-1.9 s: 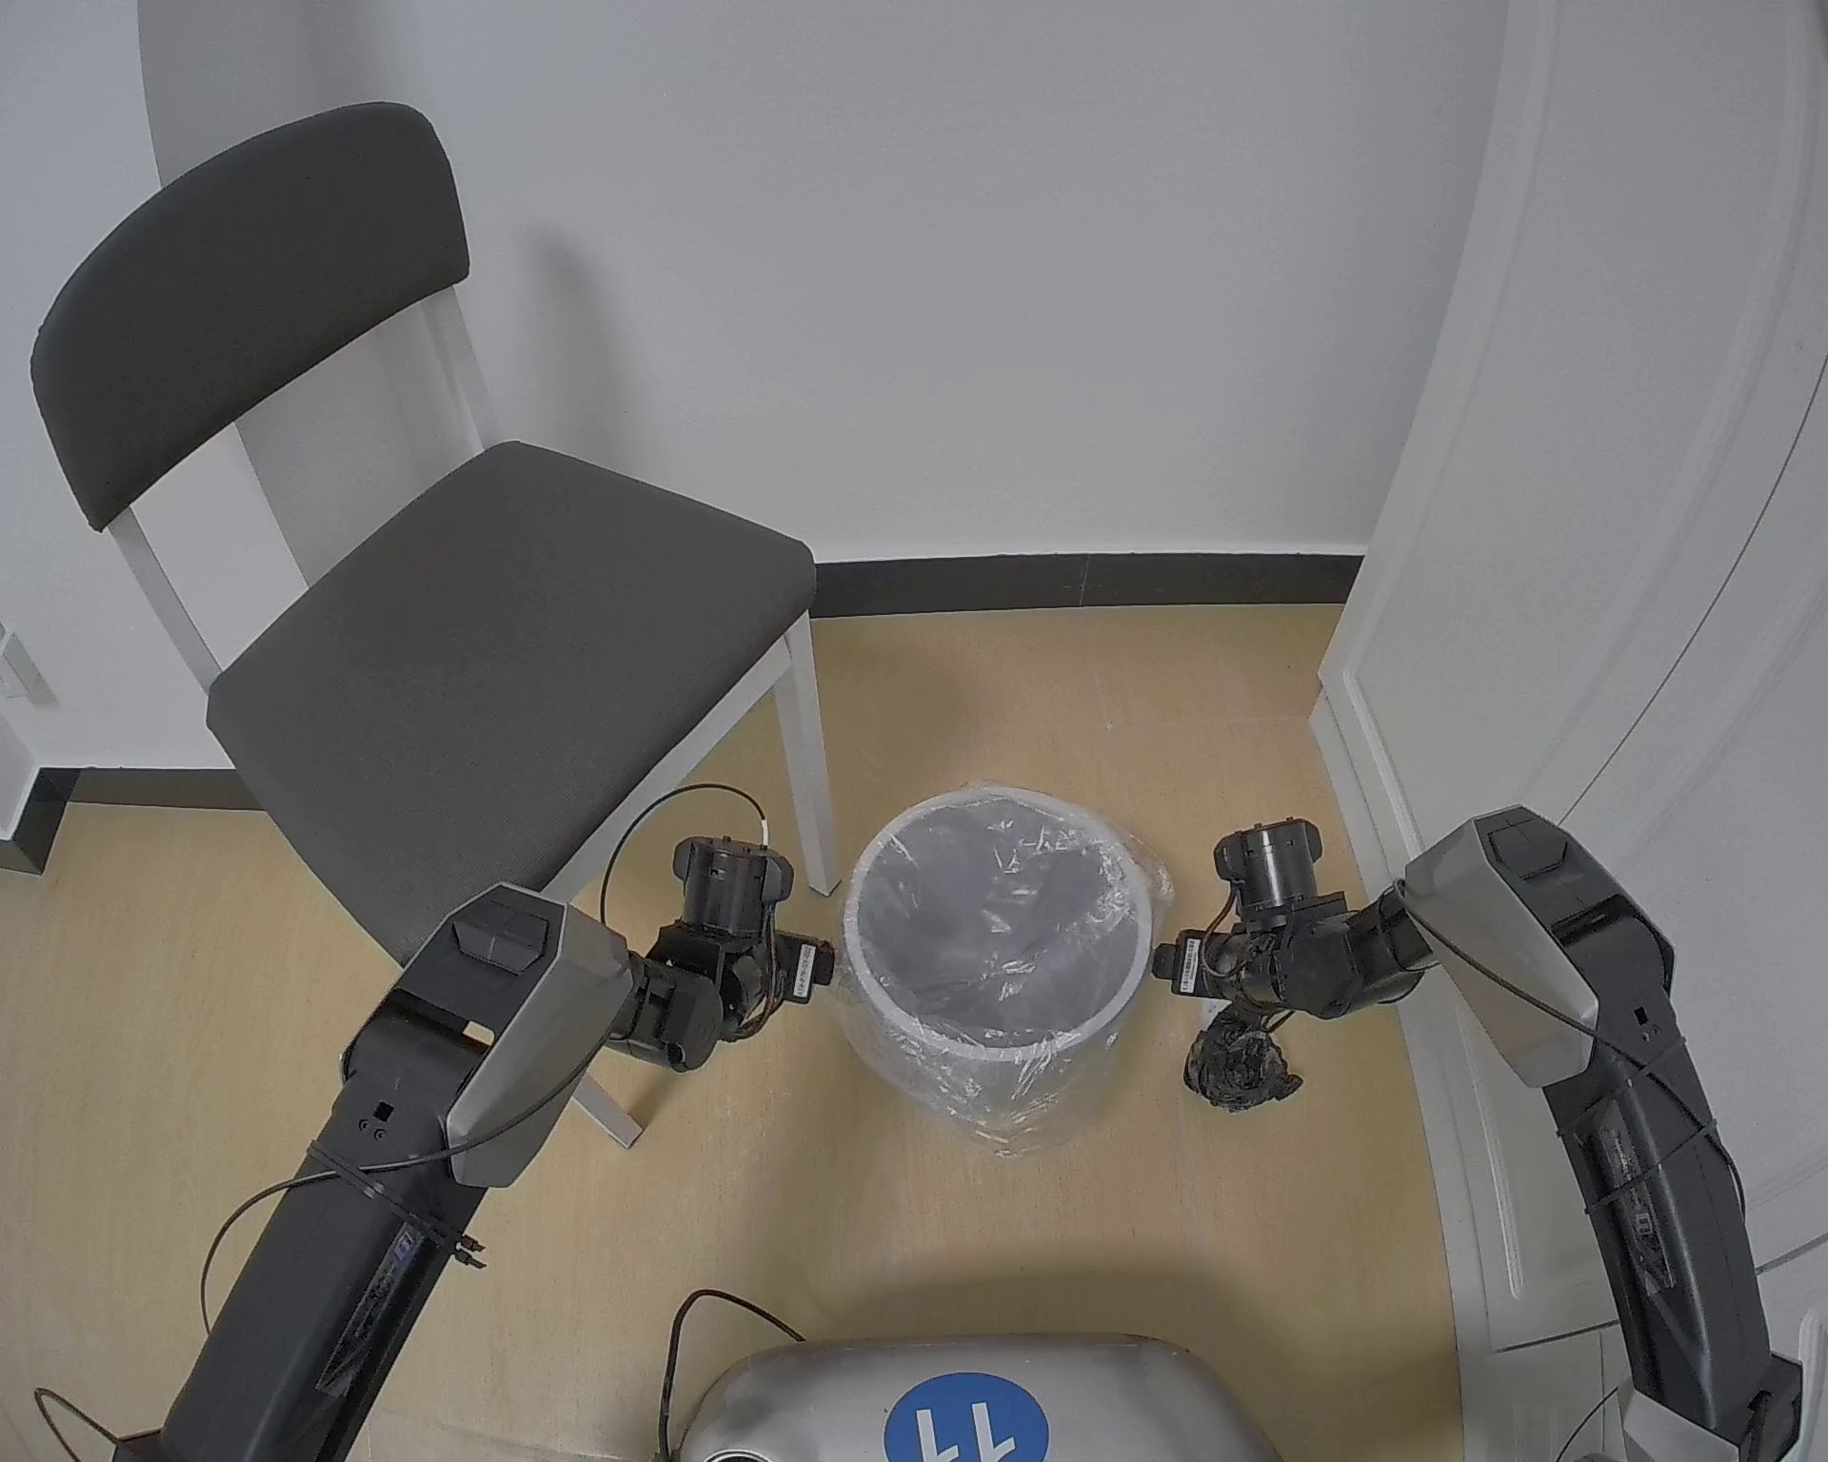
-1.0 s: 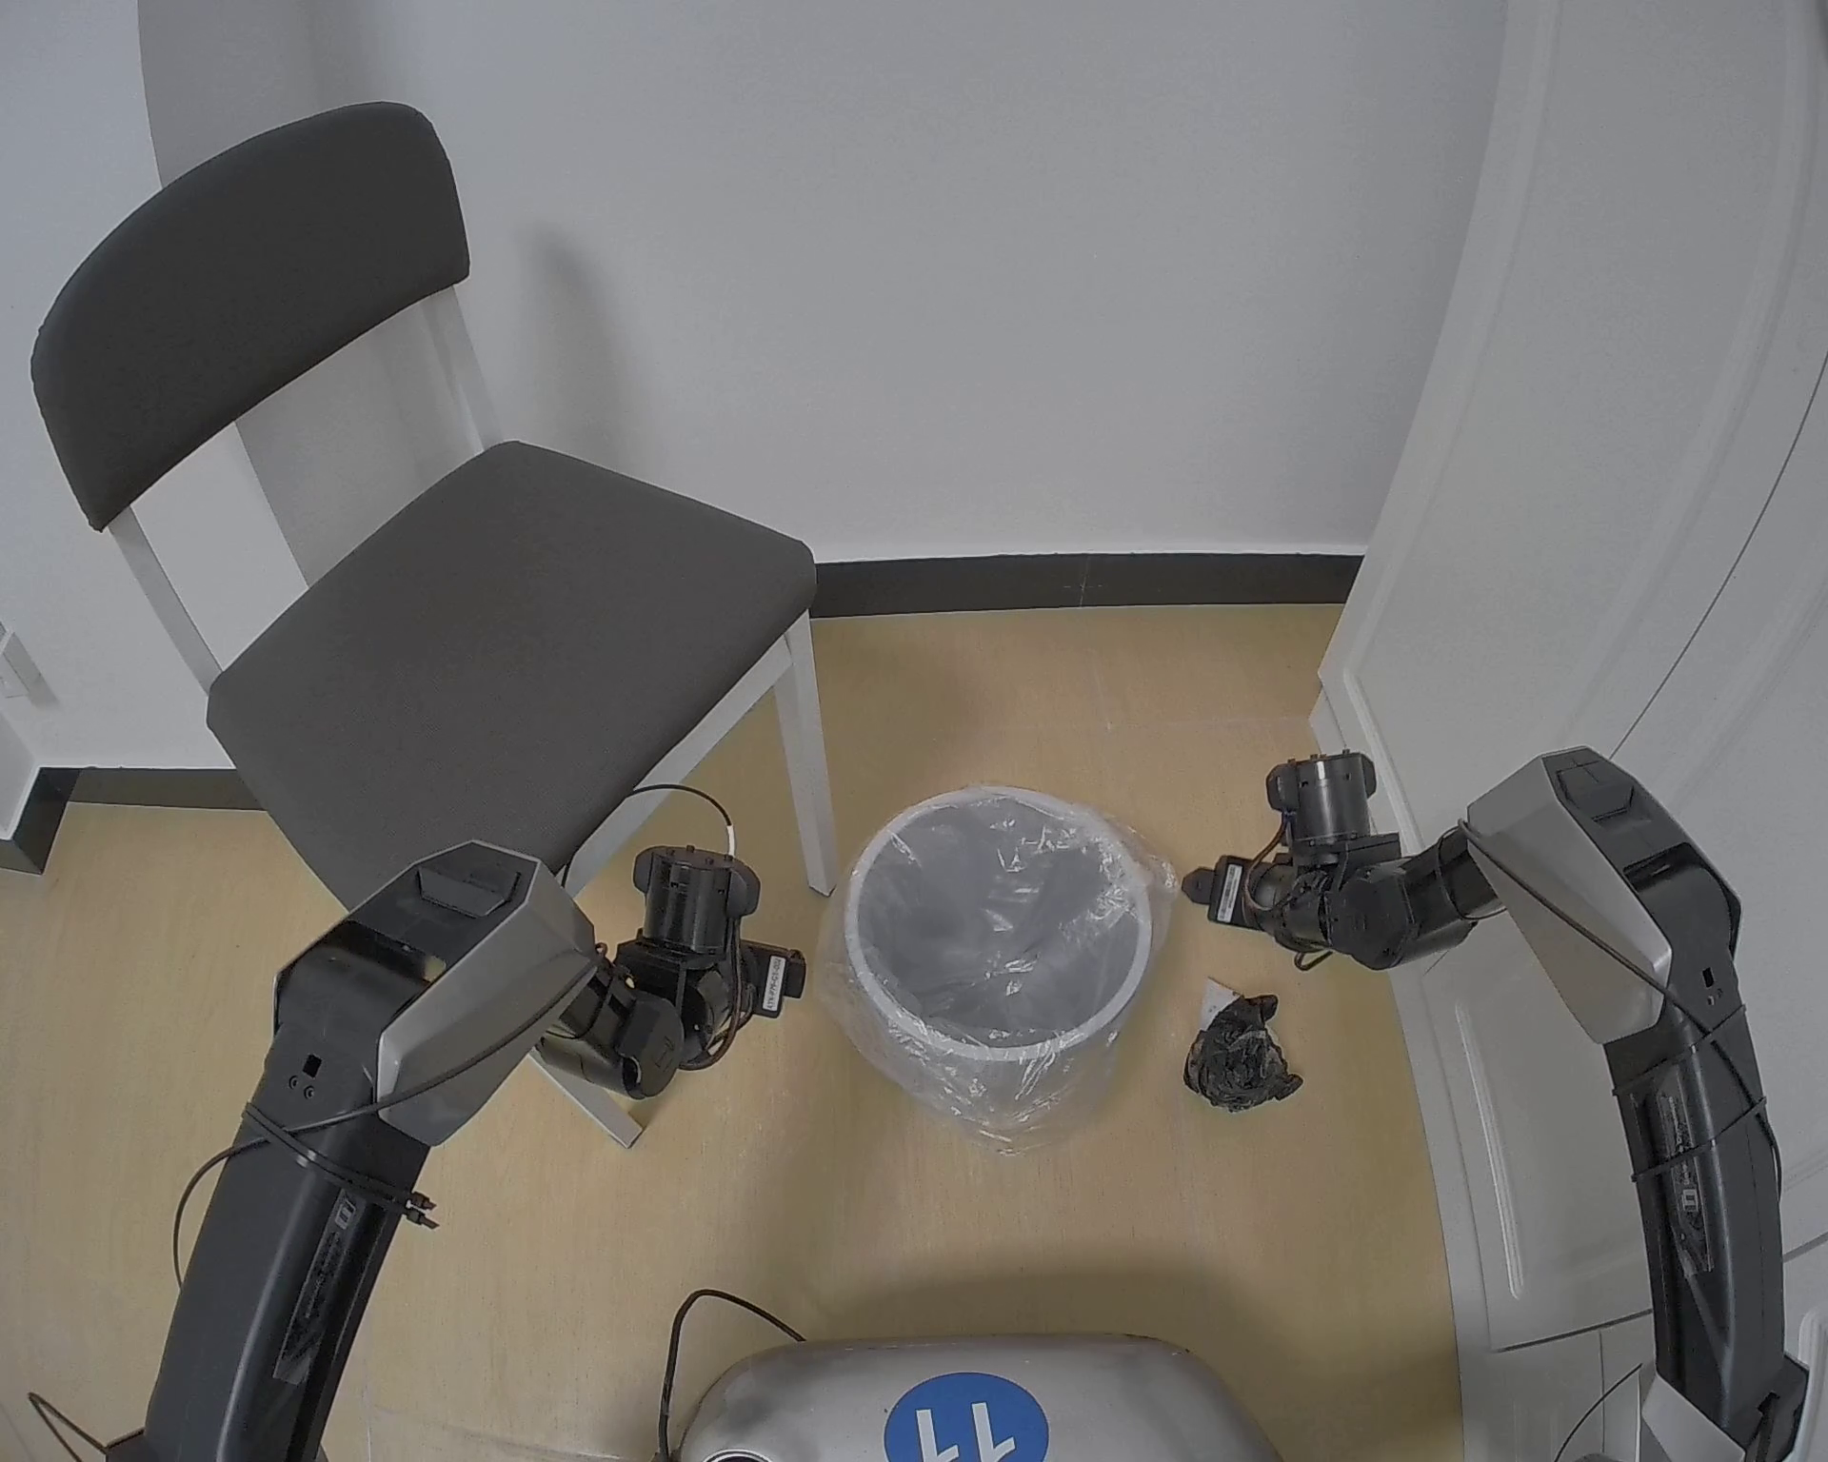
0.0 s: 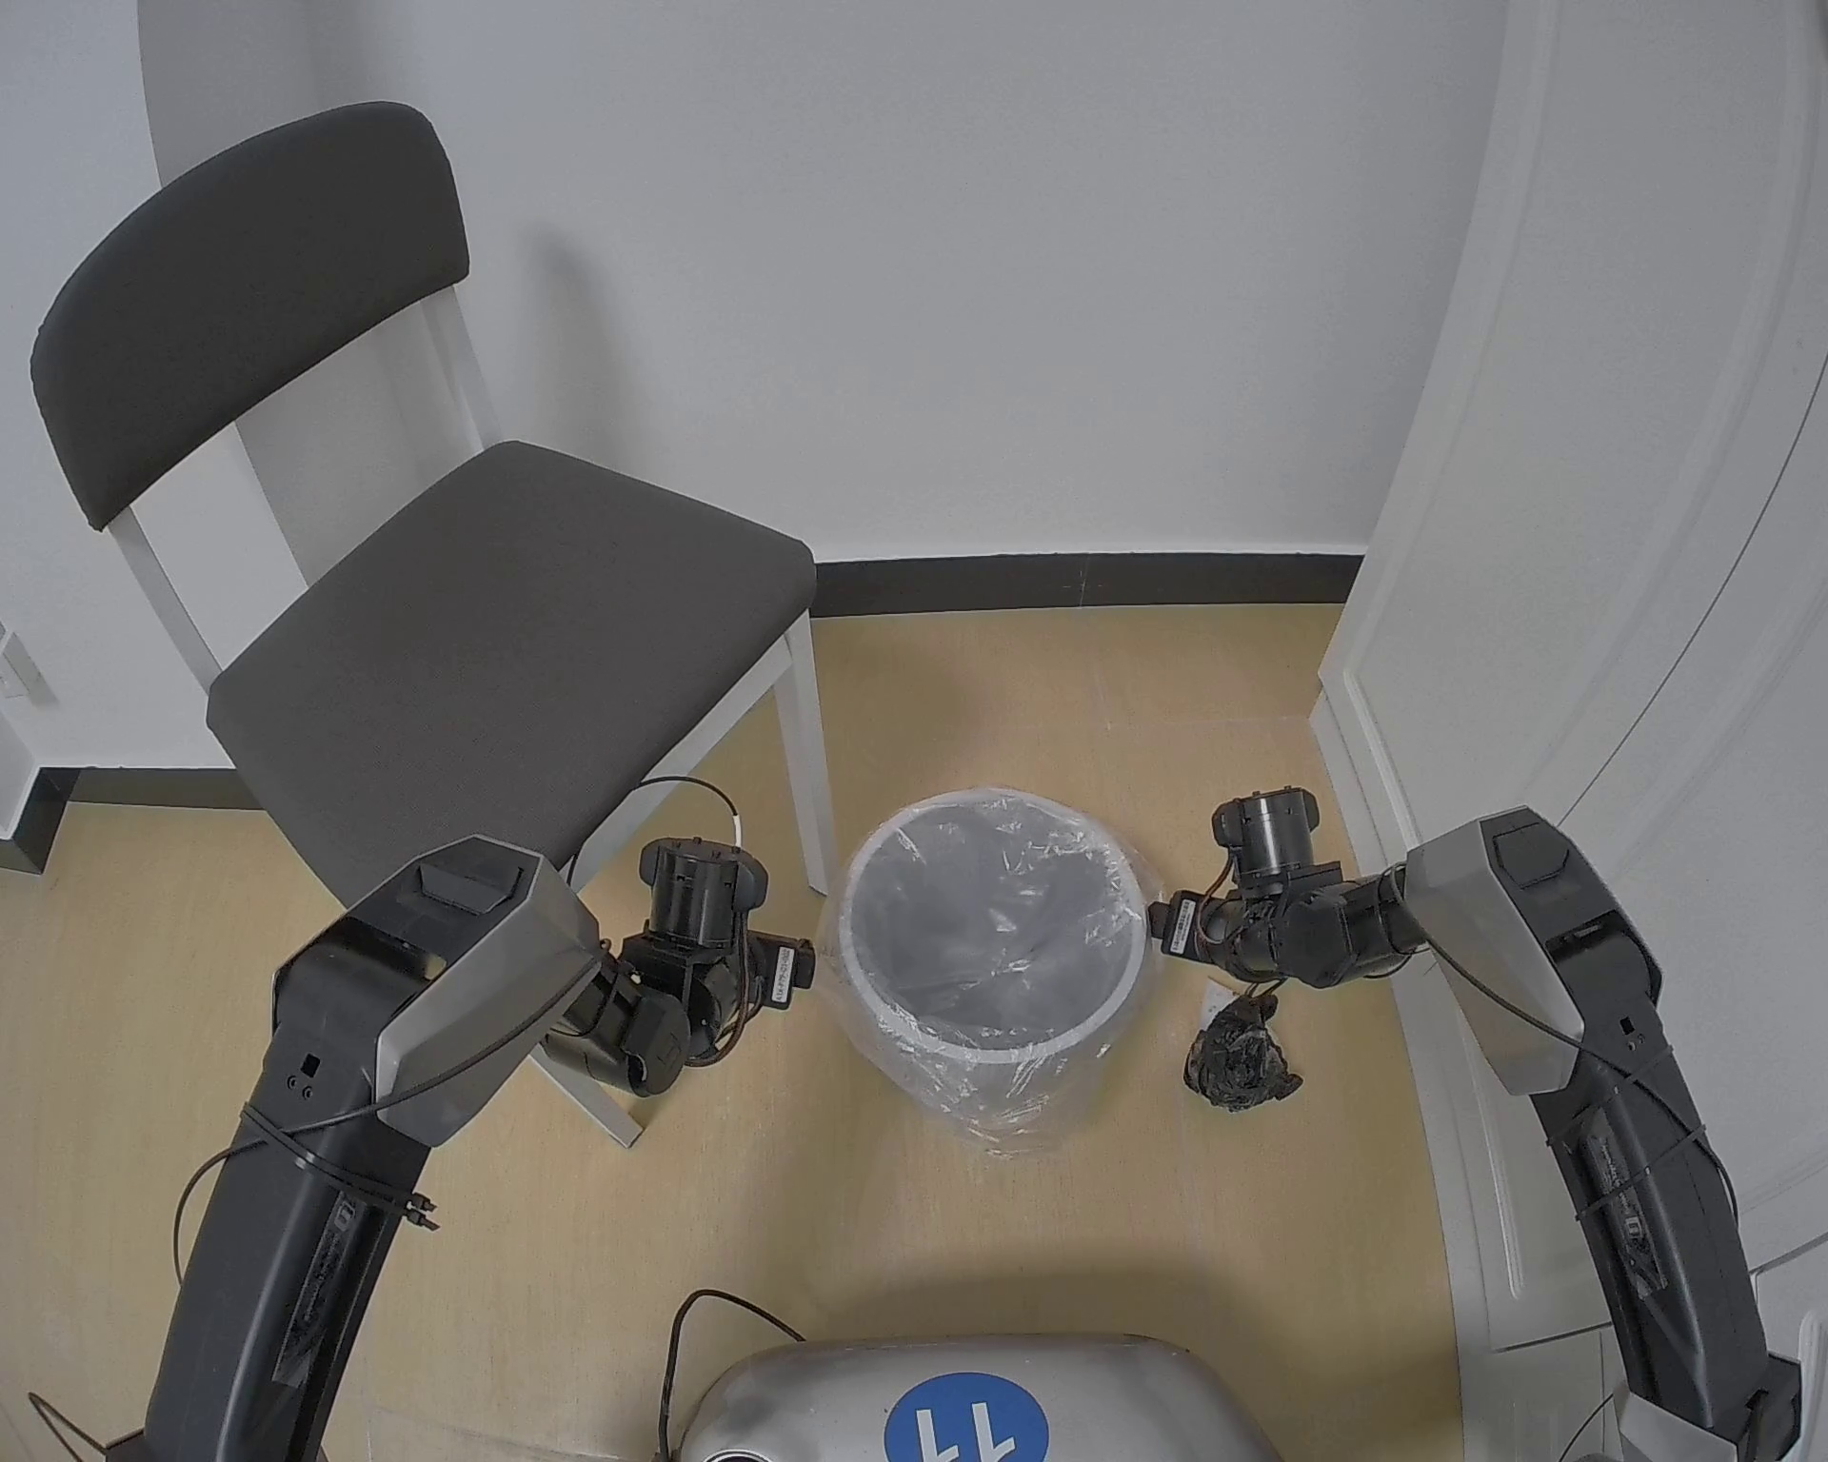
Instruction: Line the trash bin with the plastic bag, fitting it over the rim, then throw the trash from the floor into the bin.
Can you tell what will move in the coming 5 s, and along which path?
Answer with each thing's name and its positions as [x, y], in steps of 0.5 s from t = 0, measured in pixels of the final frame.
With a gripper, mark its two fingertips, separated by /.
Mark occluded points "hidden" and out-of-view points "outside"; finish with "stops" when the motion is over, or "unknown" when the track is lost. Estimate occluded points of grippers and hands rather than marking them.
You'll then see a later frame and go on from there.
clear plastic bag: [991, 959] [995, 959] [999, 959] [1002, 959] [1002, 959] [1002, 945] [996, 912] stops
crumpled black trash with white paper: [1237, 1051] [1237, 1051] [1237, 1051] [1237, 1051] [1237, 1051] [1234, 1037] [1230, 1006] stops
robot's left gripper: [688, 927]/[800, 949] [688, 919]/[802, 942] [688, 907]/[803, 929] [683, 901]/[804, 926] [735, 891]/[869, 926] [708, 819]/[865, 856] [685, 784]/[853, 818] [642, 760]/[817, 791] [625, 735]/[807, 763] stops
robot's right gripper: [1145, 926]/[1241, 949] [1170, 943]/[1267, 962] [1198, 882]/[1298, 907] [1237, 858]/[1343, 863] [1274, 843]/[1384, 841] [1323, 815]/[1434, 810] [1295, 851]/[1402, 846] [1235, 900]/[1334, 910] [1198, 936]/[1293, 951] [1195, 981]/[1288, 998] [1194, 989]/[1280, 1004]

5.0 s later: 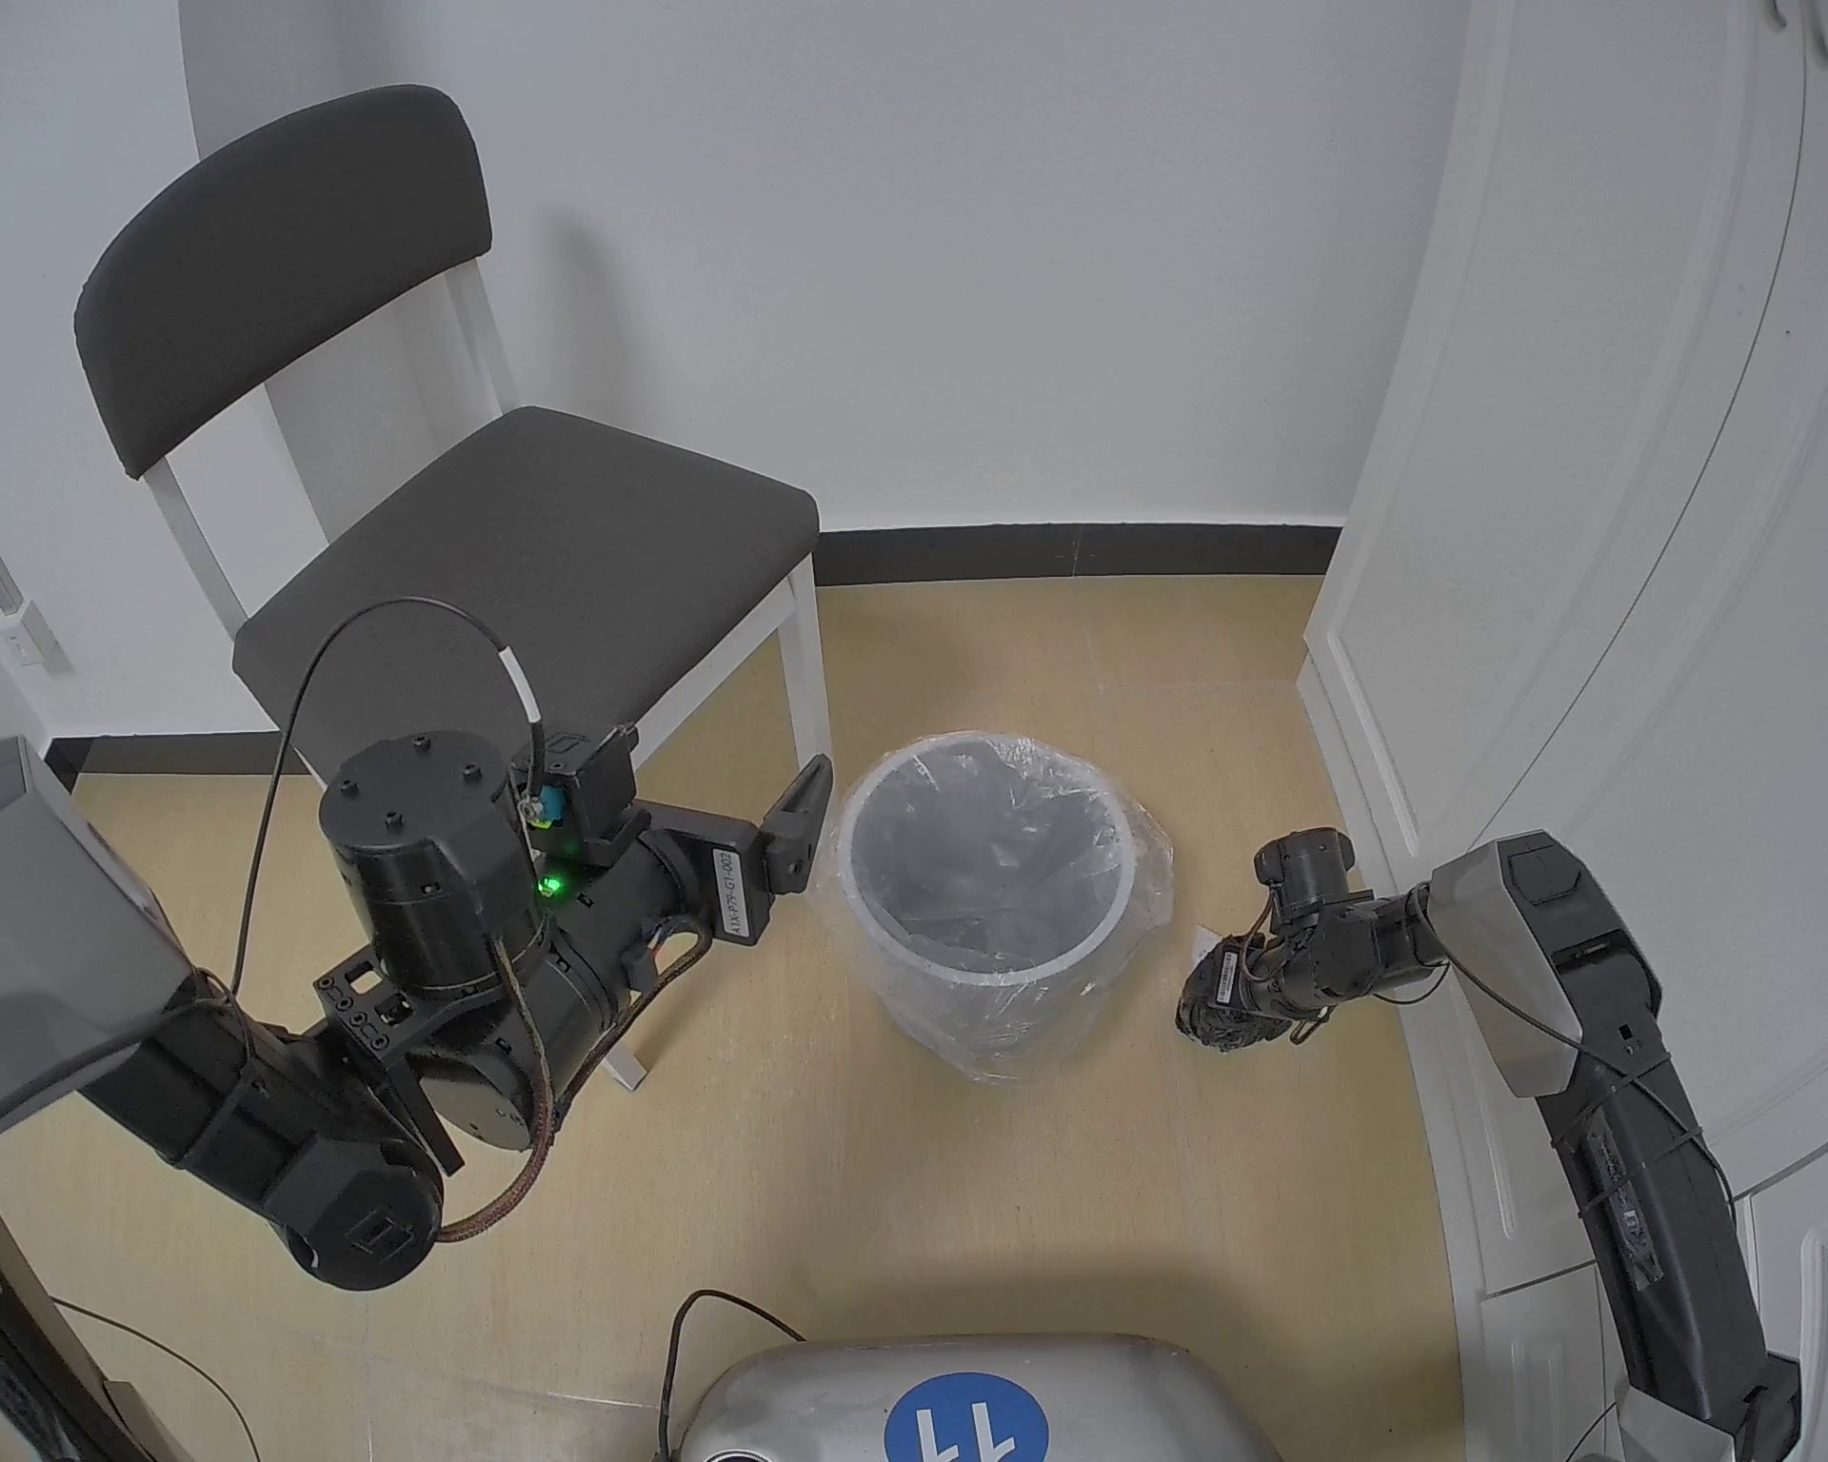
clear plastic bag: [994, 899] [994, 899] [994, 899] [994, 899] [994, 899] [994, 899] [994, 925] [1002, 1028] [1002, 1051] stops
crumpled black trash with white paper: [1228, 994] [1225, 996] [1250, 977] [1320, 878] [1337, 728] [1248, 705] [1254, 722] [1242, 734] [1168, 782] [1101, 848] [1063, 894]
robot's left gripper: [634, 743]/[817, 773] [639, 748]/[823, 780] [653, 736]/[843, 773] [610, 673]/[815, 718] [561, 601]/[775, 639] [498, 519]/[722, 562] [461, 504]/[681, 541] [464, 506]/[685, 544] [465, 506]/[687, 546] [475, 507]/[700, 553] [422, 493]/[668, 597]
robot's right gripper: [1194, 989]/[1280, 1004] [1241, 1005]/[1246, 1006] [1268, 991]/[1274, 992] [1330, 875]/[1337, 875] [1348, 743]/[1355, 743] [1292, 747]/[1301, 744] [1303, 764]/[1312, 759] [1287, 779]/[1297, 774] [1215, 826]/[1224, 821] [1140, 923]/[1149, 920] [1091, 912]/[1100, 911]

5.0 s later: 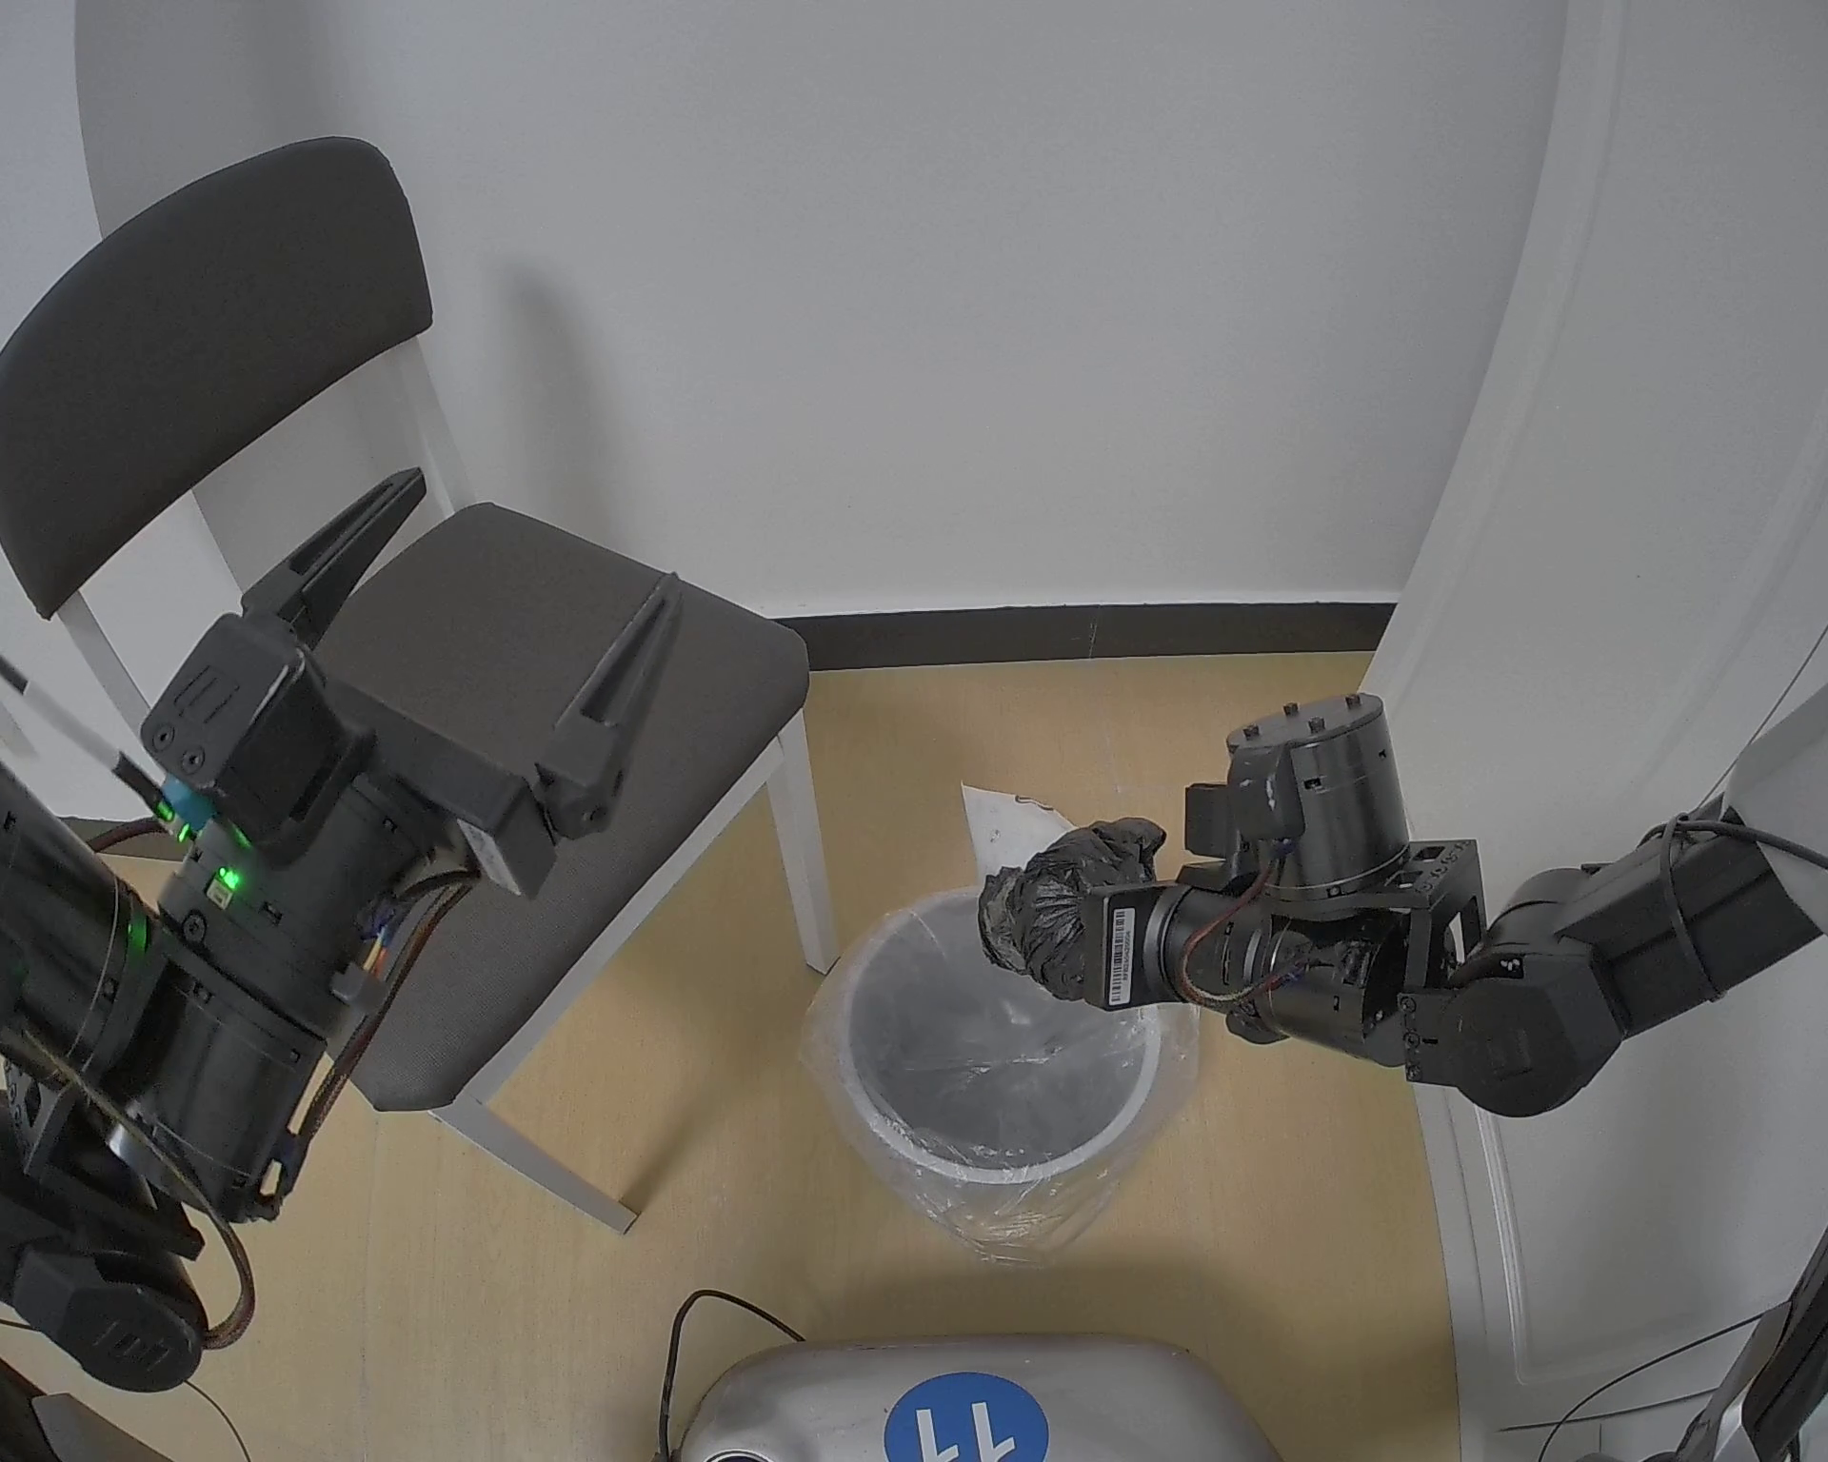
crumpled black trash with white paper: [1063, 894] [1051, 922] [1005, 994] [995, 1018] [982, 1041] [987, 1067] [974, 1052] [991, 1046] [976, 1059] [980, 1078] [985, 1091]
robot's left gripper: [422, 493]/[668, 597] [399, 514]/[650, 635] [369, 522]/[594, 585] [339, 510]/[557, 561] [348, 521]/[566, 576] [352, 525]/[571, 584] [357, 539]/[575, 599] stops
robot's right gripper: [1091, 912]/[1100, 911] [1074, 946]/[1083, 945] [1028, 1011]/[1037, 1010] [1024, 1038]/[1032, 1037] [996, 1051]/[1004, 1051] [1001, 1063]/[1008, 1064] [978, 1053]/[986, 1055] [1011, 1032]/[1018, 1034] [984, 1055]/[991, 1057] [990, 1063]/[997, 1065] [964, 1062]/[1024, 1077]

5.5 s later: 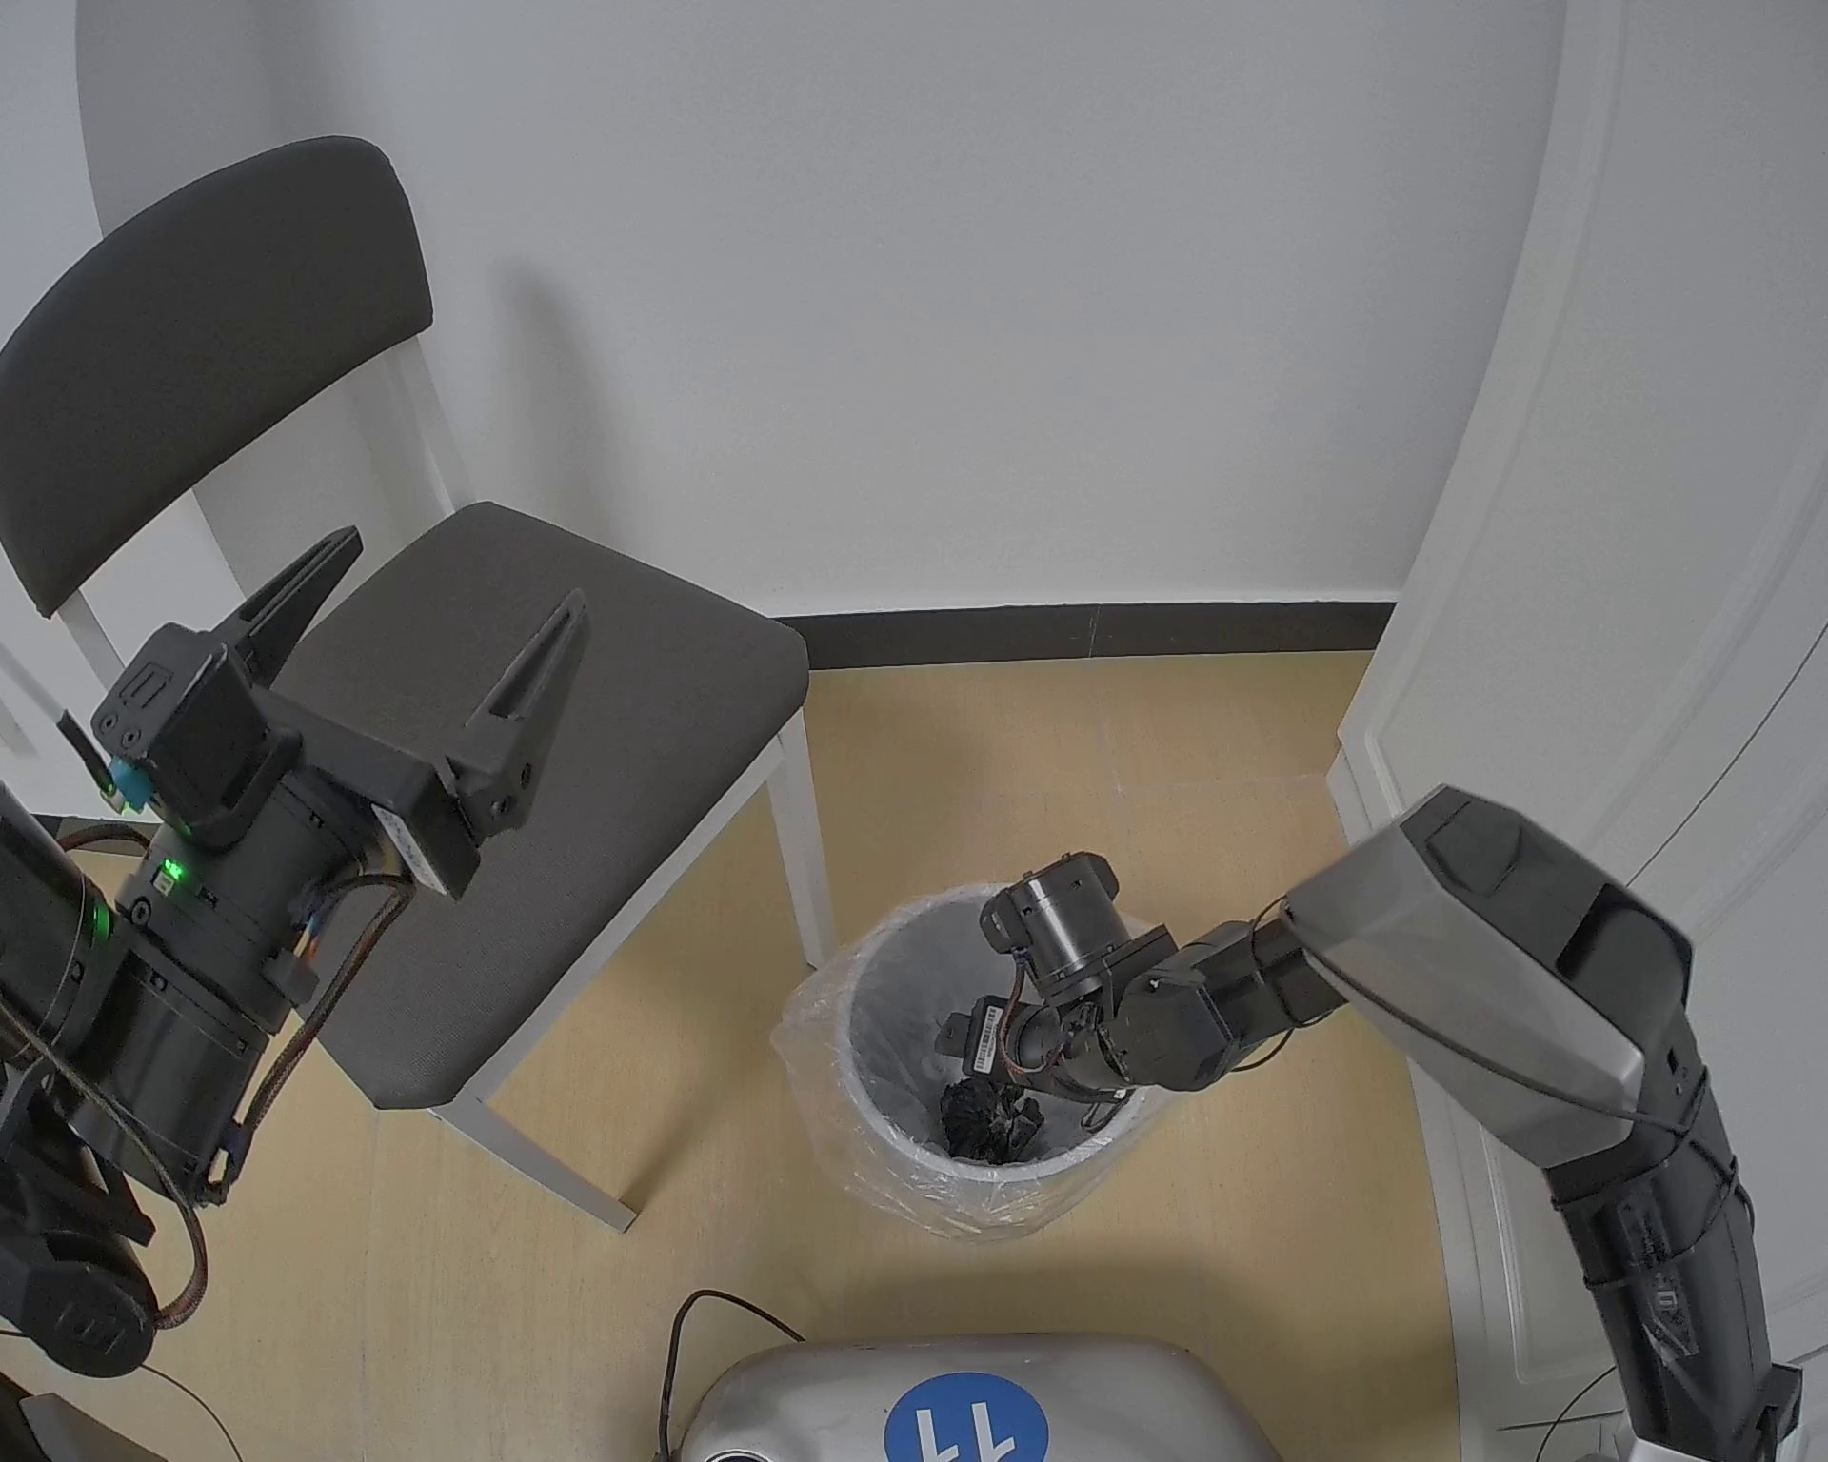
robot's left gripper: [358, 550]/[575, 614] [380, 576]/[596, 648] [412, 566]/[602, 628] [300, 518]/[454, 496] [206, 503]/[355, 466] [83, 628]/[221, 594] outside/[83, 818] outside/[17, 1034] outside outside outside/[30, 1180]
robot's right gripper: [947, 1048]/[1071, 1075] [1020, 1055]/[1160, 1025] [1149, 823]/[1294, 781] [1277, 552]/[1419, 560] [1385, 592]/[1515, 616] [1577, 670]/[1694, 702] [1773, 824]/outside outside outside outside outside

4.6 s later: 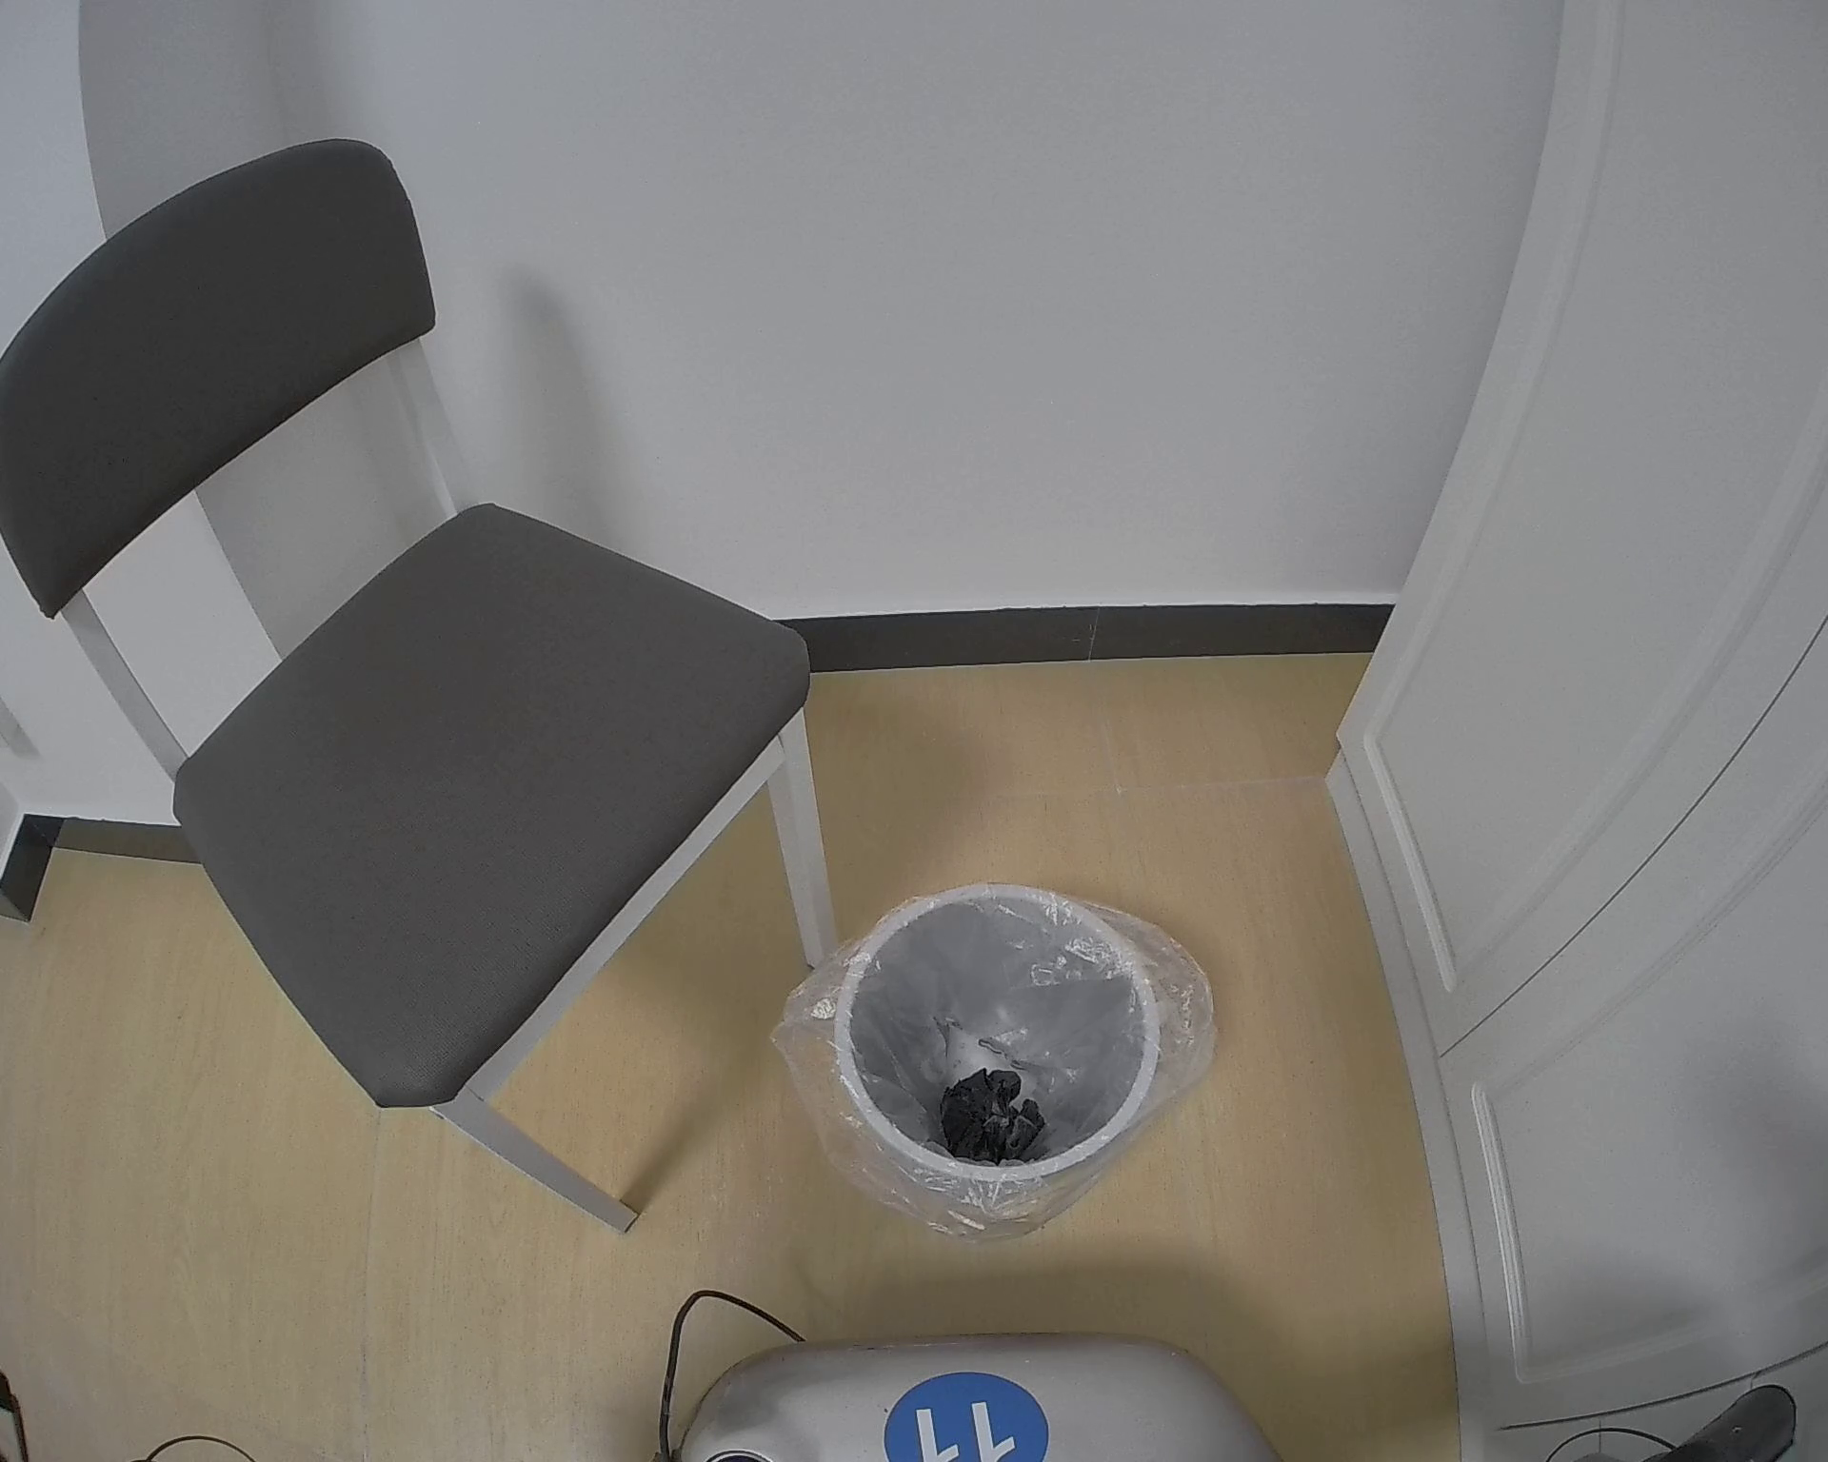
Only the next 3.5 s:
robot's left gripper: outside outside/[50, 1195] outside/[57, 1177] [9, 1155]/[186, 1273] [69, 1202]/[215, 1295] [80, 1223]/[214, 1294] stops
robot's right gripper: outside outside outside outside [1751, 1200]/outside [1697, 1252]/[1799, 1164] [1718, 1227]/[1800, 1176] [1701, 1245]/[1800, 1178]

